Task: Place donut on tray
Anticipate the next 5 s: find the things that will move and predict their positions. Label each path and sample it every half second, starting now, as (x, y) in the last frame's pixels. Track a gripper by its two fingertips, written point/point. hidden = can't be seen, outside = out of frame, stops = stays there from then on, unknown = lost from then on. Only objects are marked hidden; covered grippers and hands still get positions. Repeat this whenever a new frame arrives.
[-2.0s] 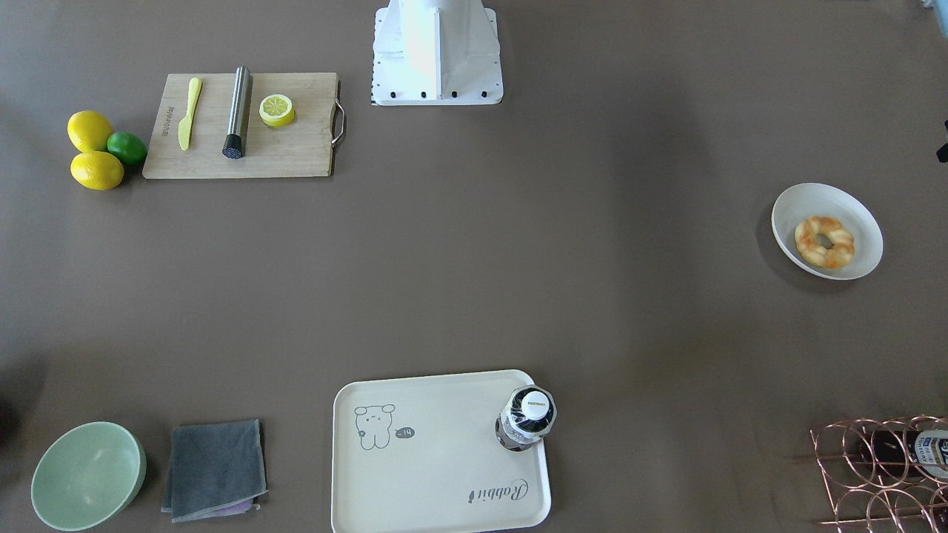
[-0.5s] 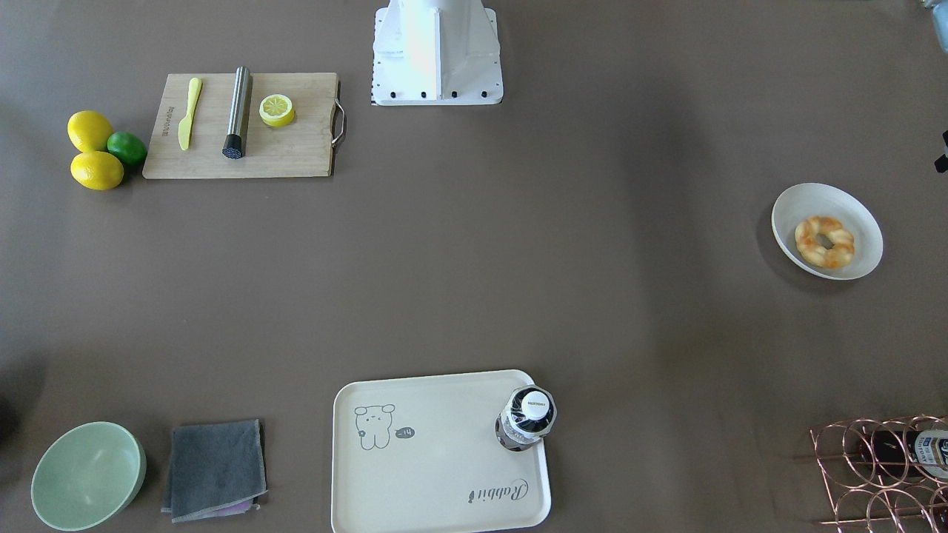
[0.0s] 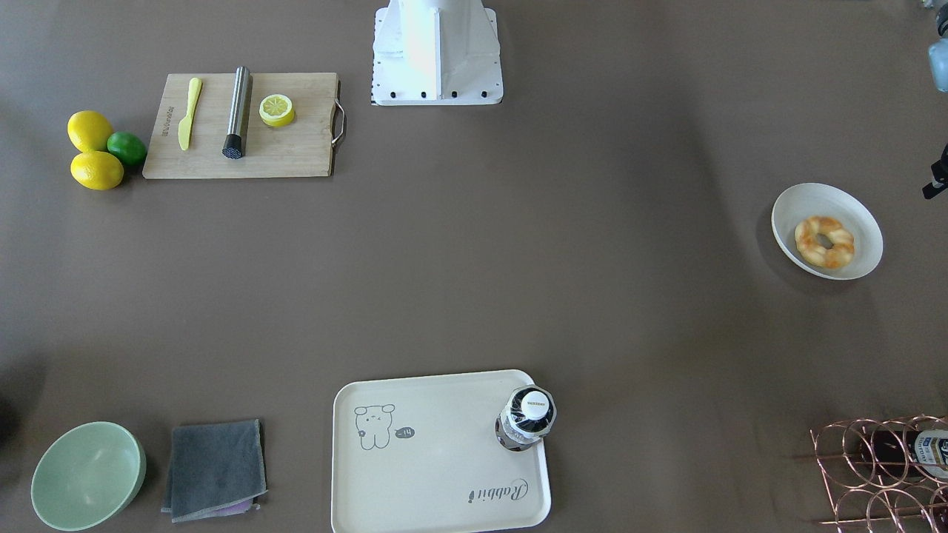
white shallow bowl: (827, 231) (827, 231) (827, 231) (827, 231) (827, 231) (827, 231) (820, 233) (810, 236) (741, 236) (647, 236) (555, 225)
golden twisted donut: (825, 243) (825, 243) (825, 243) (825, 243) (825, 243) (825, 243) (819, 245) (809, 248) (741, 249) (649, 250) (560, 241)
robot's left gripper: outside/(929, 194) (937, 233)/(888, 222) (928, 244)/(880, 235) (914, 243)/(869, 235) (903, 241)/(865, 234) (888, 240)/(864, 236) (884, 240)/(867, 237) (871, 241)/(869, 240) (832, 236)/(831, 236) (718, 232)/(717, 232) (608, 217)/(607, 217)
robot's right gripper: outside outside outside outside outside outside outside outside outside outside (64, 203)/(2, 210)

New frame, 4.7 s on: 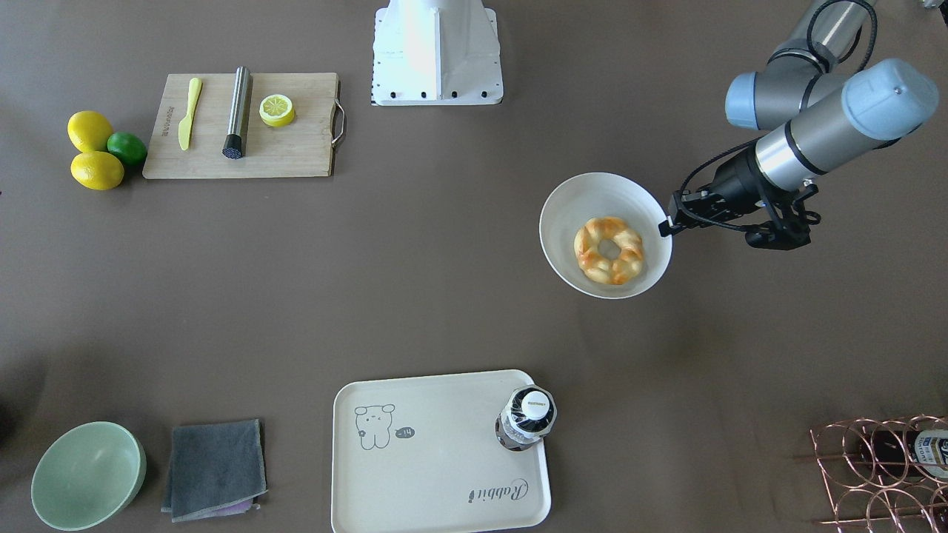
white shallow bowl: (606, 235) (514, 216) (422, 197) (396, 189) (383, 184) (378, 184) (377, 186) (376, 188) (380, 245) (383, 304) (391, 395)
golden twisted donut: (609, 250) (522, 234) (434, 219) (410, 212) (398, 206) (394, 207) (394, 212) (394, 216) (393, 275) (391, 335) (393, 426)
robot's left gripper: (664, 231)/(663, 231) (560, 204)/(558, 204) (482, 183)/(480, 183) (458, 177)/(456, 177) (450, 172)/(449, 172) (447, 165)/(445, 165) (447, 167)/(445, 167) (453, 168)/(441, 168) (487, 172)/(438, 174) (505, 167)/(451, 169) (509, 167)/(455, 169)
robot's right gripper: outside (113, 204)/(51, 211) (239, 204)/(180, 204) (327, 186)/(271, 185) (336, 184)/(288, 183) (328, 186)/(302, 186) (318, 185)/(313, 185) (315, 188)/(310, 188) (316, 200)/(313, 199) (323, 285)/(320, 284) (334, 375)/(332, 374)

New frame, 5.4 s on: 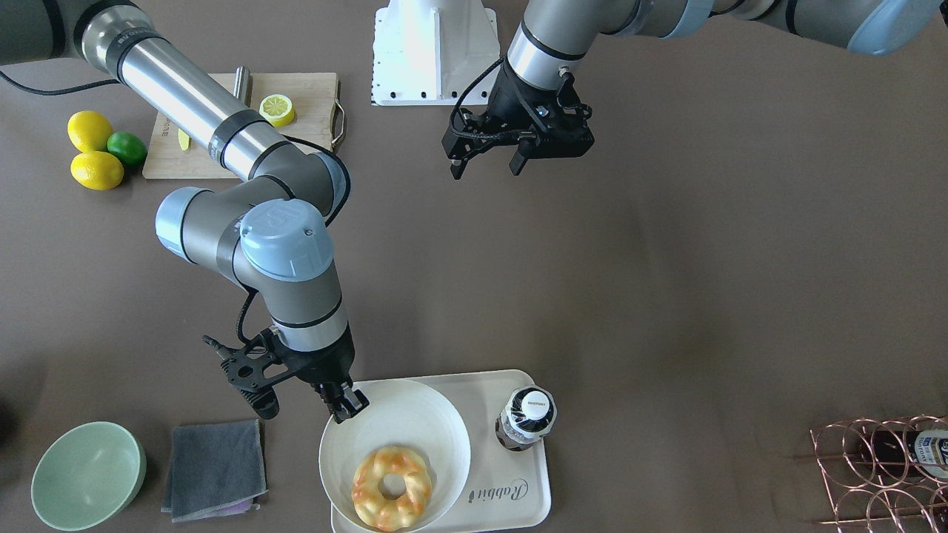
white shallow bowl: (394, 457) (408, 458) (423, 459) stops
golden twisted donut: (391, 487) (405, 486) (418, 486) stops
robot's left gripper: (512, 172)/(458, 175) (514, 176)/(460, 179) (515, 176)/(461, 179) (532, 181)/(478, 186) (614, 190)/(559, 190) (749, 204)/(689, 198) (894, 185)/(831, 172) outside/(893, 151) outside/(937, 139) outside outside
robot's right gripper: (345, 421)/(342, 419) (373, 420)/(371, 417) (381, 436)/(361, 415) (337, 432)/(290, 402) (113, 405)/(55, 398) outside outside outside outside outside outside

